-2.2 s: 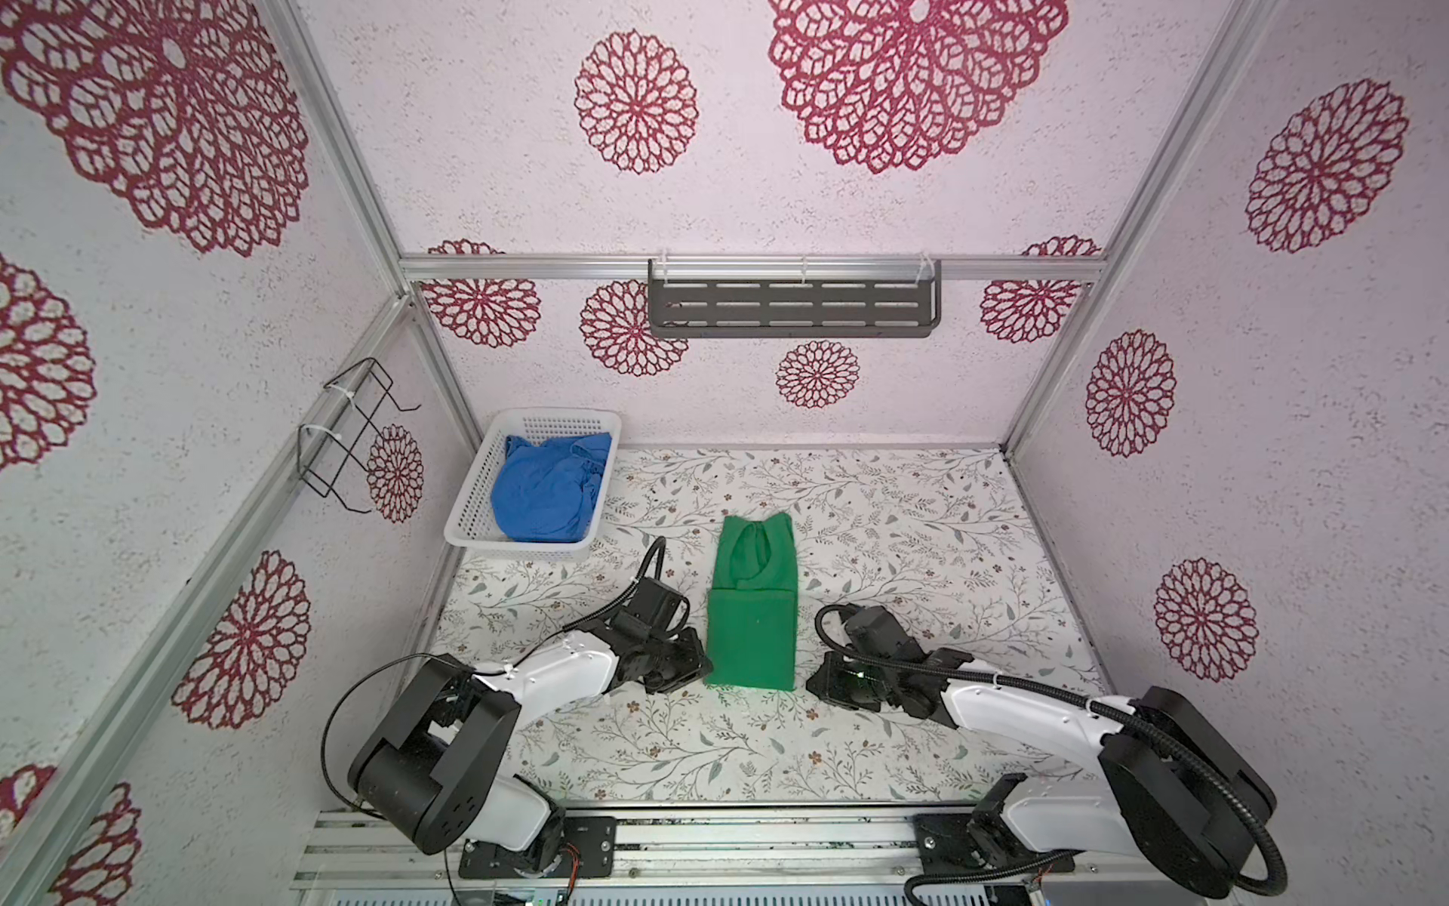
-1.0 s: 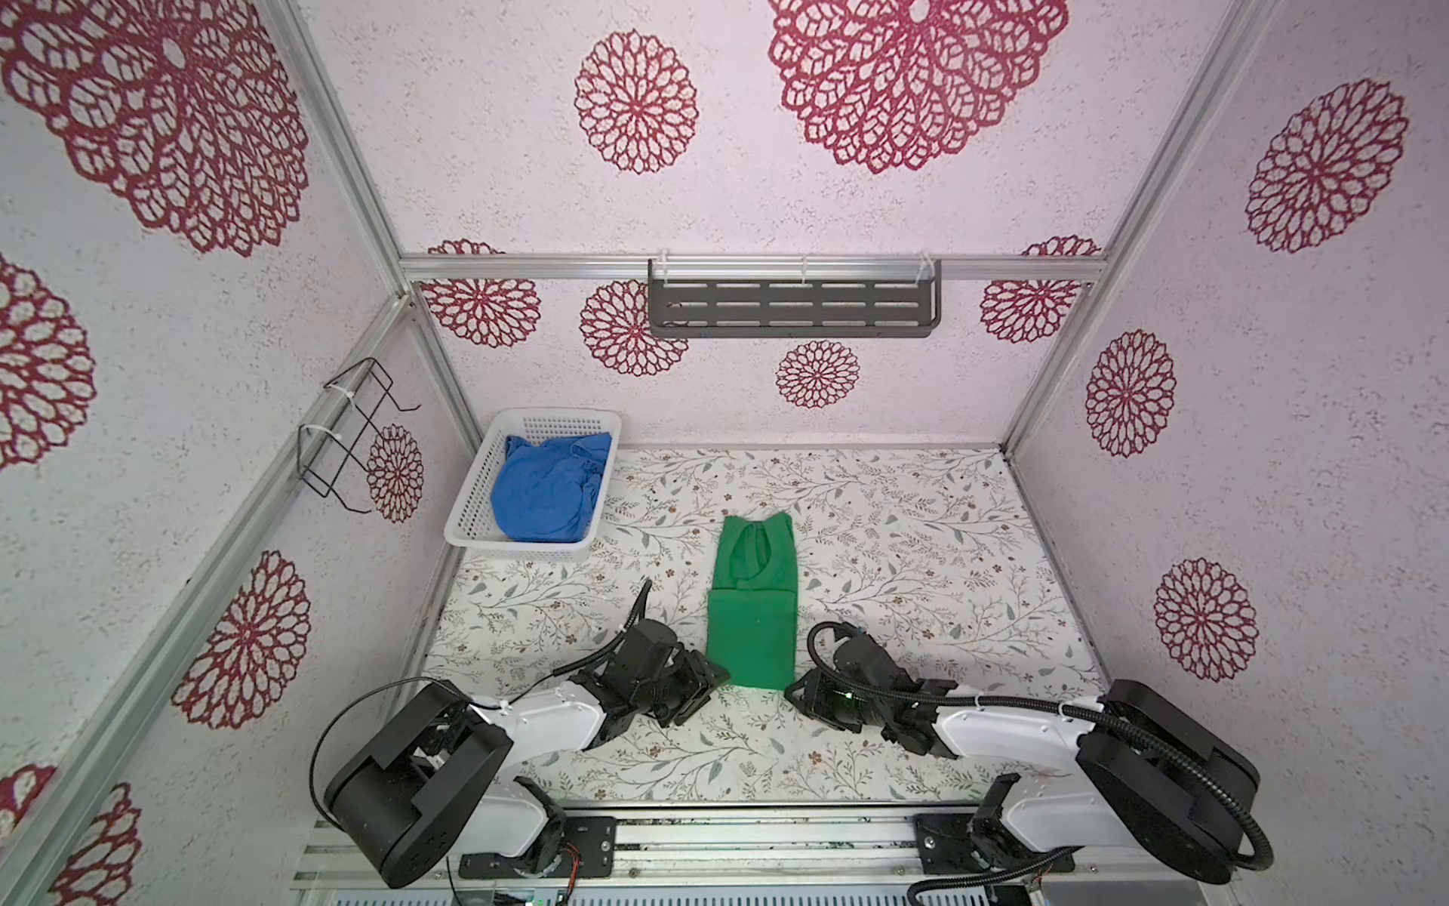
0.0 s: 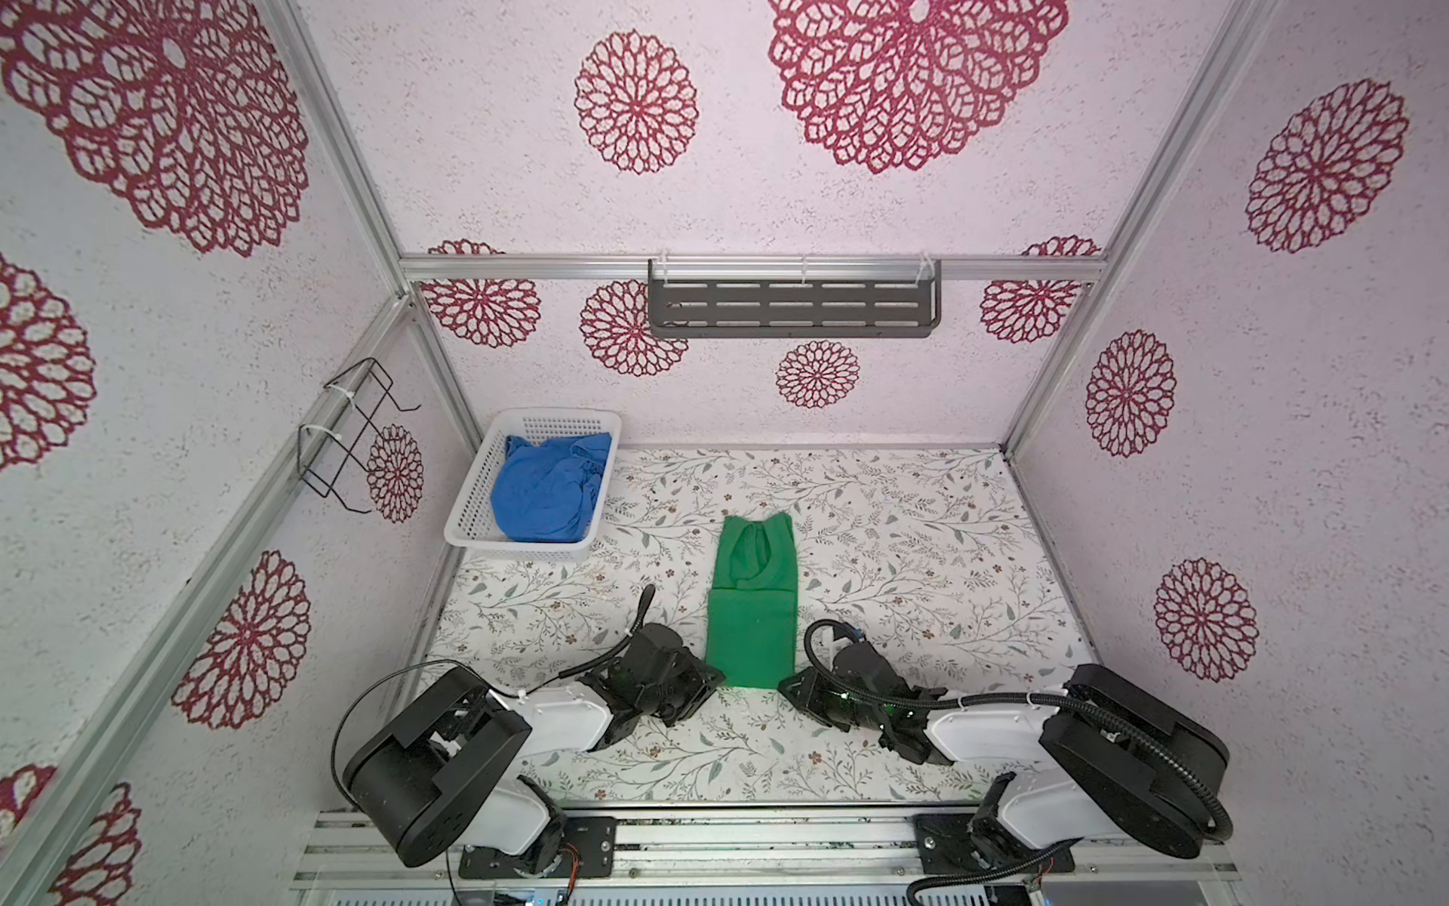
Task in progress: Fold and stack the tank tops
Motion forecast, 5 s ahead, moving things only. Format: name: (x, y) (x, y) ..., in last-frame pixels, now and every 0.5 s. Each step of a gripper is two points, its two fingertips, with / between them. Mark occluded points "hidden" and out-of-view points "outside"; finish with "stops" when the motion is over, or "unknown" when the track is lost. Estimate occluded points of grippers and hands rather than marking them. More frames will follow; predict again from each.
robot's left gripper: (713, 688)/(722, 677) (716, 685)/(717, 683) (718, 695)/(719, 693) (718, 652)/(720, 651) (723, 603)/(725, 602) (719, 572)/(720, 571) (691, 528)/(713, 514) (707, 581)/(725, 571) (712, 579)/(731, 568) (723, 603)/(742, 594) (663, 564)/(700, 550)
robot's right gripper: (779, 688)/(789, 694) (790, 695)/(791, 696) (801, 717)/(802, 718) (812, 681)/(813, 682) (825, 624)/(827, 625) (818, 583)/(819, 584) (818, 521)/(838, 528) (779, 579)/(788, 582) (807, 591)/(818, 595) (790, 623)/(800, 626) (781, 577)/(822, 582)

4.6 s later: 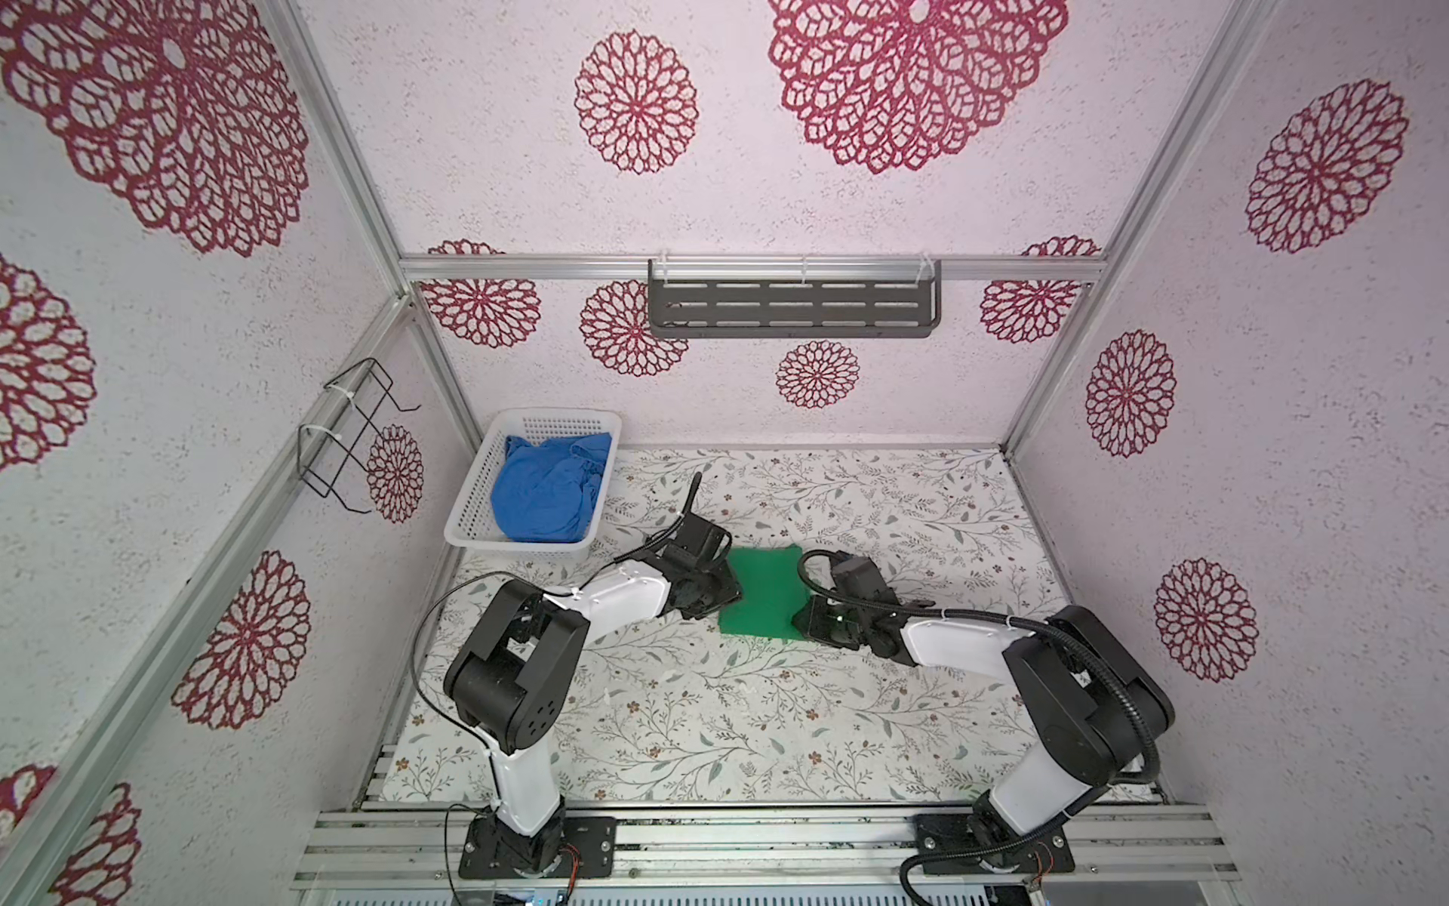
green tank top: (765, 591) (765, 591) (768, 584) (851, 535) (864, 510) stops
blue tank top: (548, 487) (548, 487) (548, 487) (548, 487) (548, 487) (548, 487) (548, 487) (548, 487) (550, 487) (521, 494) (590, 524)
robot's left gripper: (720, 599)/(742, 589) (642, 574)/(680, 559) (589, 619)/(628, 601) (576, 621)/(616, 602) (577, 613)/(618, 593) (556, 563)/(606, 541) (500, 502)/(546, 482) (498, 530)/(537, 511) (523, 521)/(524, 520) (497, 439)/(499, 438) (593, 413)/(595, 413)
robot's right gripper: (794, 619)/(805, 623) (763, 584)/(806, 587) (750, 589)/(790, 589) (838, 537)/(878, 536) (859, 503)/(896, 501) (864, 489)/(913, 486) (841, 531)/(896, 529) (789, 629)/(845, 621) (799, 626)/(856, 624) (815, 618)/(863, 623) (815, 571)/(865, 572)

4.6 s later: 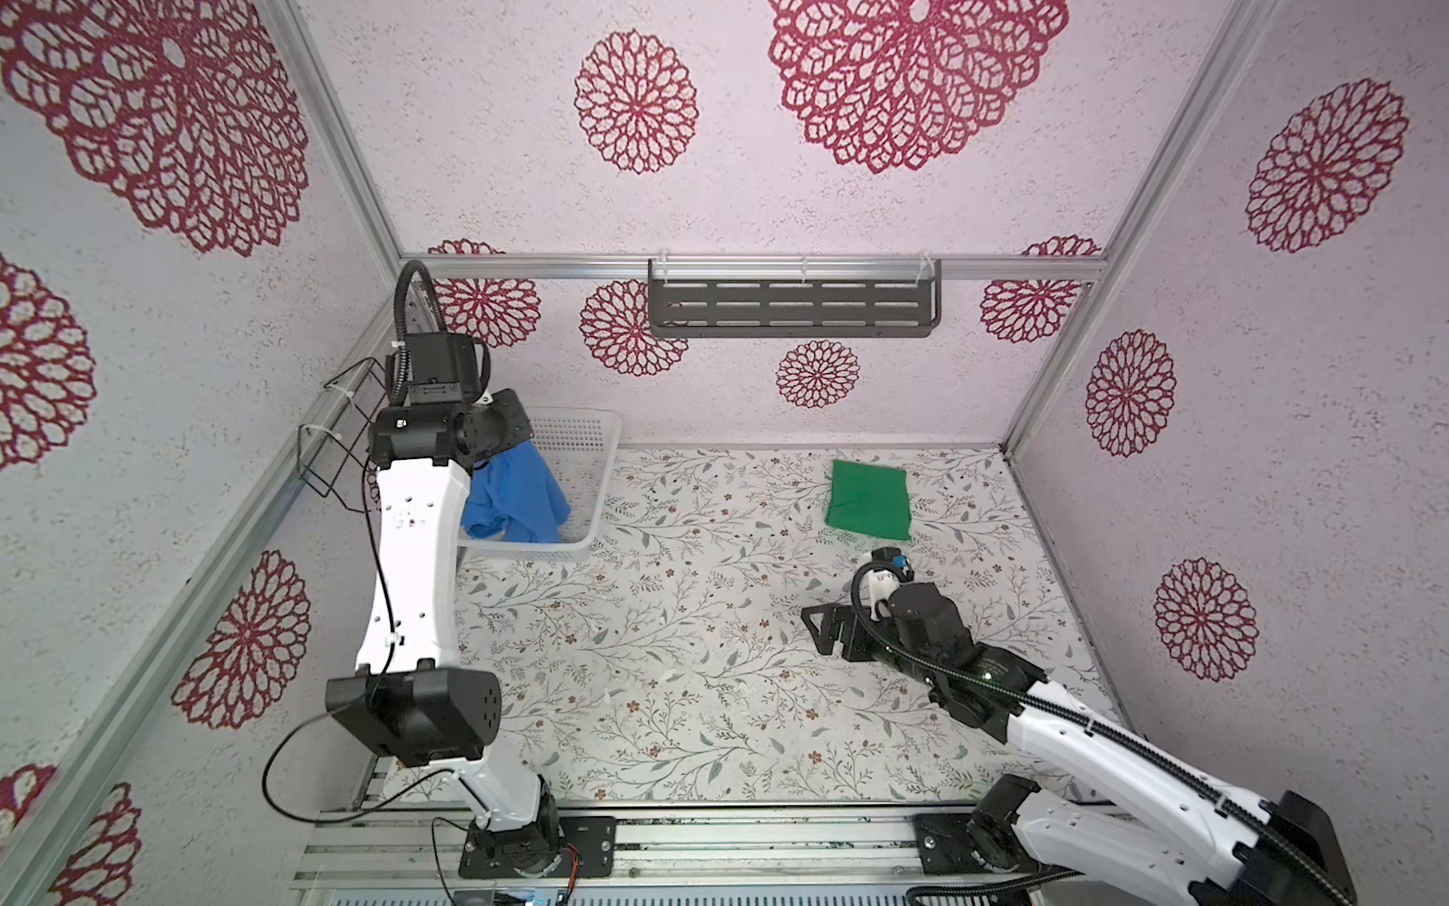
blue tank top: (514, 496) (609, 532) (704, 567) (799, 602) (799, 602) (799, 602) (792, 607) (773, 617) stops
robot's left gripper: (508, 425)/(510, 424) (606, 424)/(609, 424) (770, 532)/(773, 533) (700, 538)/(734, 537) (741, 642)/(772, 637) (780, 615)/(781, 615) (782, 577)/(783, 577) (723, 484)/(749, 476) (679, 578)/(706, 576) (704, 646)/(731, 644) (700, 657)/(725, 654)
robot's right gripper: (803, 613)/(851, 614) (821, 575)/(870, 578) (859, 611)/(912, 623) (882, 641)/(936, 654) (835, 647)/(865, 652) (838, 658)/(863, 665) (843, 660)/(845, 661) (883, 678)/(885, 678) (885, 657)/(887, 658) stops

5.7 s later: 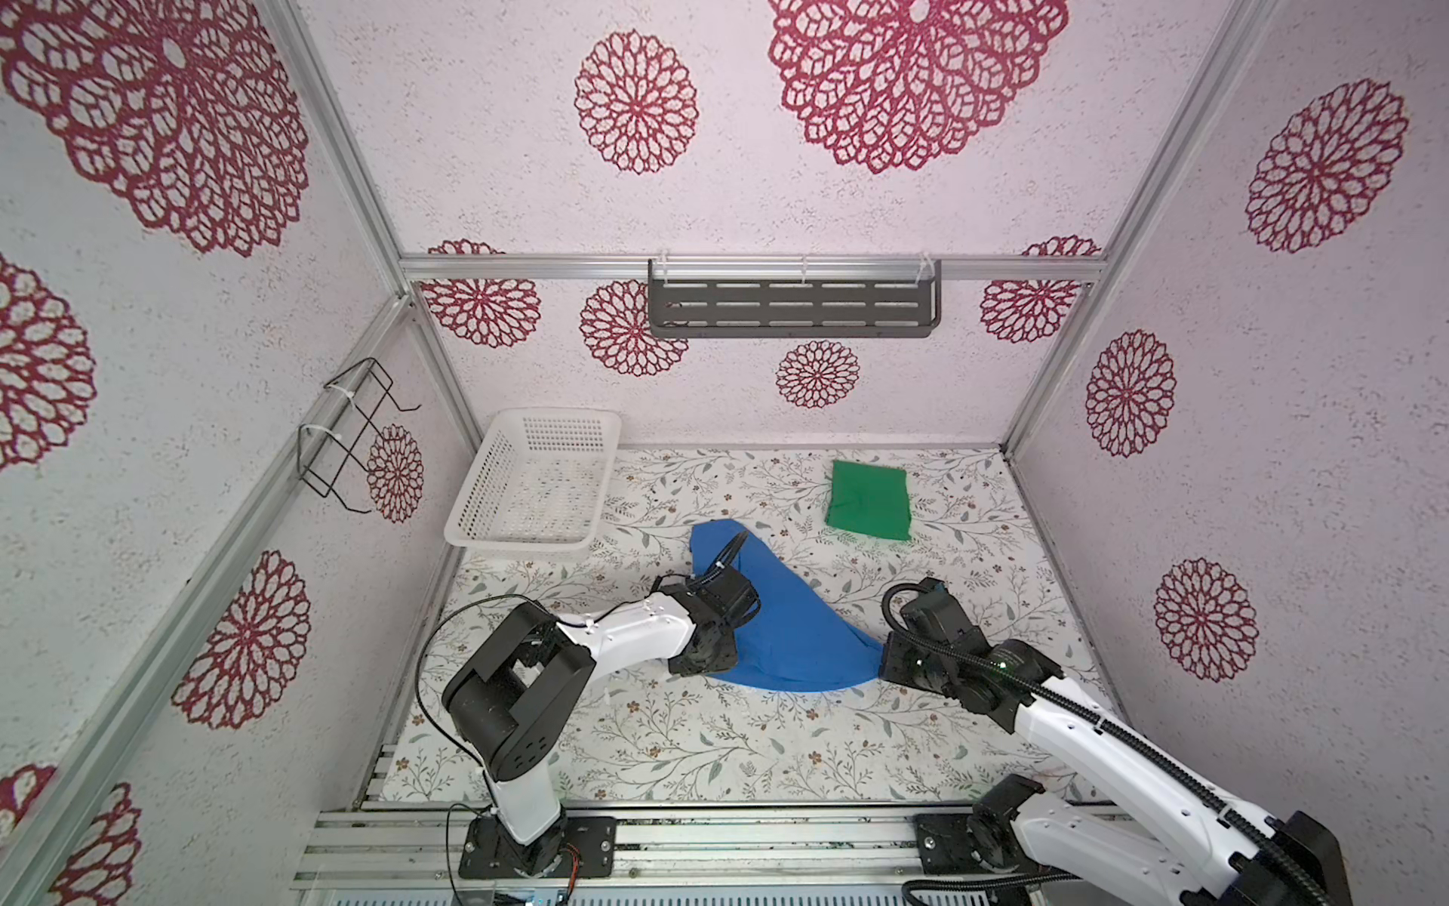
blue tank top: (765, 621) (765, 621) (765, 621) (773, 606) (766, 584) (737, 570) (736, 497) (749, 404) (745, 593) (745, 627) (756, 655)
robot's left gripper: (698, 662)/(716, 660) (692, 661)/(714, 658) (698, 663)/(710, 662) (708, 649)/(710, 649) (635, 508)/(637, 507) (549, 475)/(551, 475) (599, 351)/(601, 350) (572, 366)/(574, 366) (629, 696)/(630, 695) (626, 739)/(627, 738) (600, 745)/(637, 715)
robot's right gripper: (889, 657)/(891, 657) (890, 660)/(892, 661) (890, 661)/(892, 661) (894, 651)/(896, 651) (918, 527)/(921, 527) (968, 496)/(970, 496) (898, 391)/(900, 391) (950, 378)/(952, 378) (907, 650)/(908, 651) (908, 695)/(909, 696) (932, 688)/(953, 702)

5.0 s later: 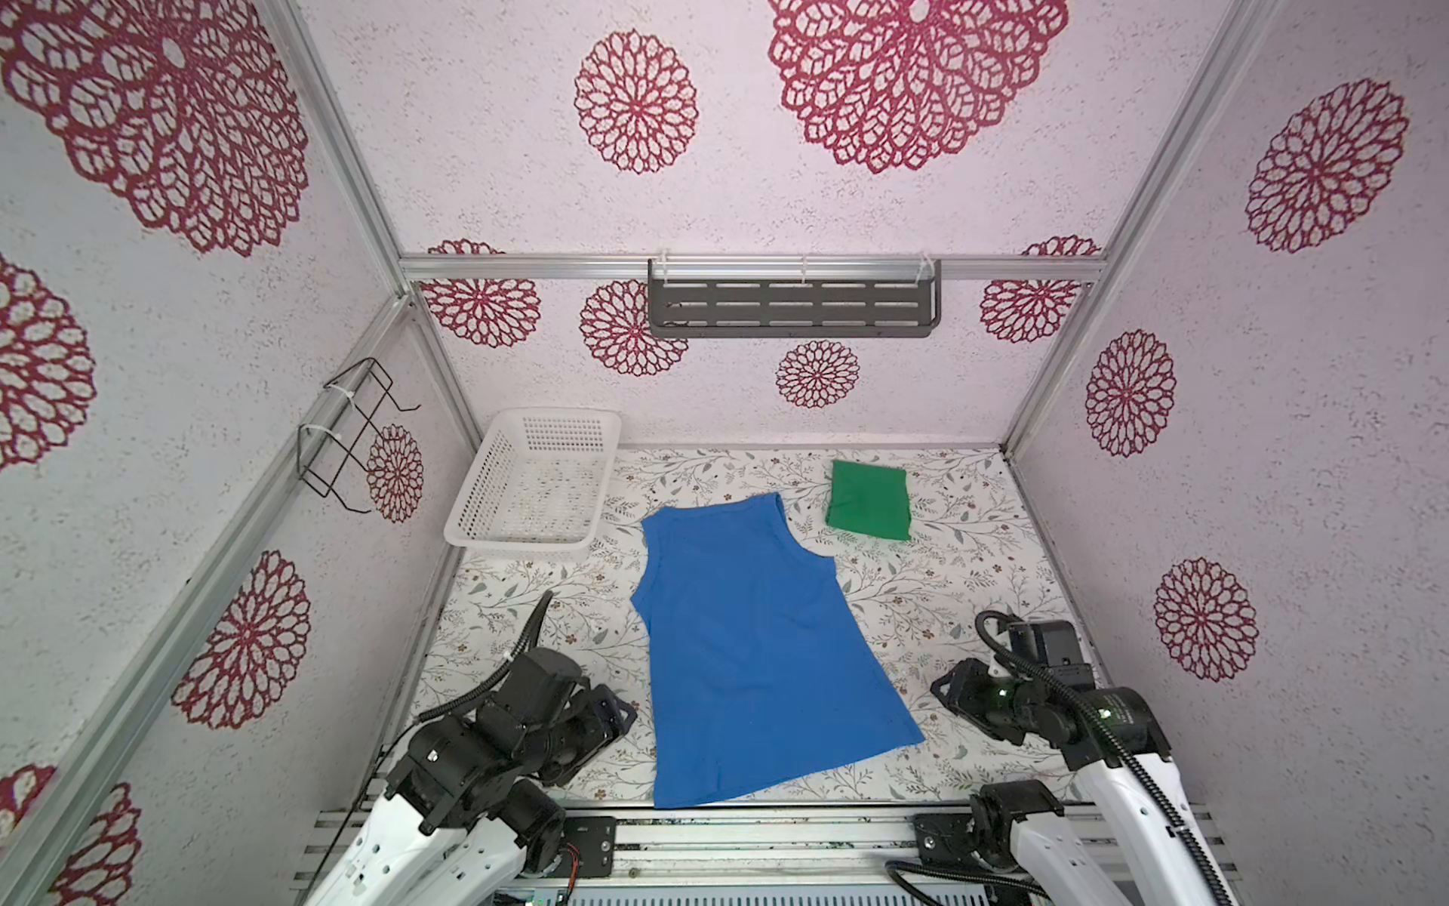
blue tank top: (756, 655) (756, 655) (756, 655) (766, 658) (773, 652) (774, 650) (760, 662) (743, 677) (743, 677) (743, 677) (736, 630)
robot's left gripper: (600, 745)/(637, 715) (680, 585)/(703, 578) (684, 565)/(698, 560) (638, 617)/(650, 610) (585, 659)/(604, 642) (655, 575)/(676, 567) (662, 594)/(680, 587) (603, 666)/(619, 654) (622, 621)/(641, 611) (681, 616)/(698, 610) (667, 564)/(683, 557)
robot's right gripper: (932, 688)/(953, 702) (868, 673)/(893, 680) (851, 682)/(873, 687) (870, 637)/(891, 642) (841, 556)/(864, 556) (838, 679)/(861, 679) (852, 725)/(867, 727) (892, 721)/(907, 726) (874, 666)/(890, 670) (860, 638)/(874, 641) (839, 586)/(852, 589)

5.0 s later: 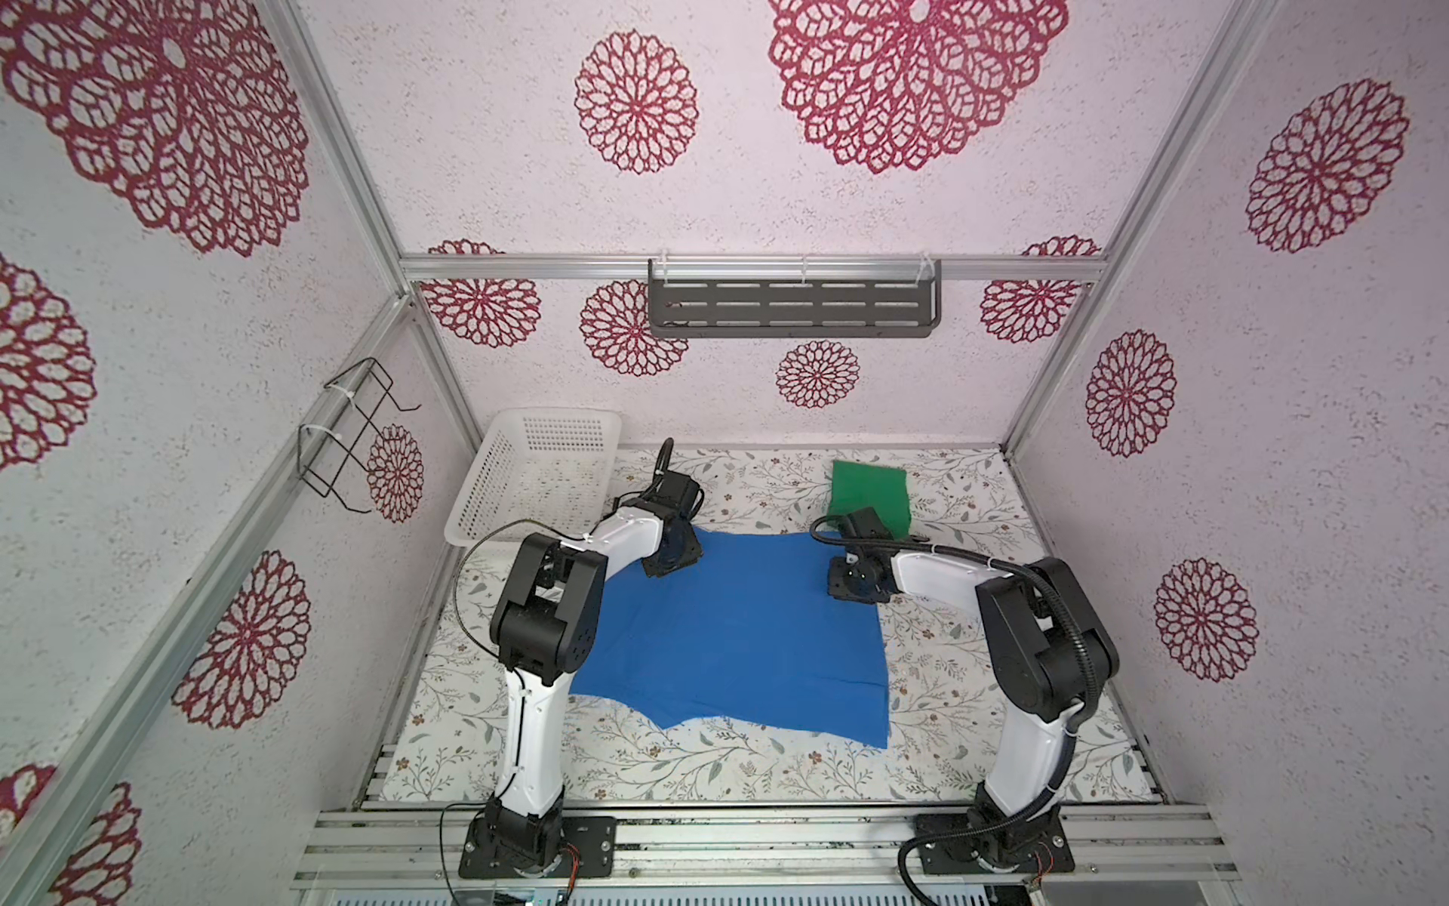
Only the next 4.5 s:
robot's left gripper: (667, 564)/(683, 557) (641, 552)/(679, 543) (652, 704)/(688, 684) (666, 730)/(679, 710) (663, 721)/(675, 703) (676, 711)/(682, 702) (664, 719)/(673, 706) (671, 709)/(676, 703) (662, 715)/(663, 713) (649, 706)/(650, 704)
robot's right gripper: (839, 586)/(852, 589) (851, 553)/(897, 557) (869, 699)/(909, 704) (864, 705)/(900, 713) (875, 717)/(910, 726) (872, 731)/(896, 738) (859, 728)/(880, 735) (863, 729)/(872, 732) (876, 734)/(877, 735) (873, 722)/(875, 722)

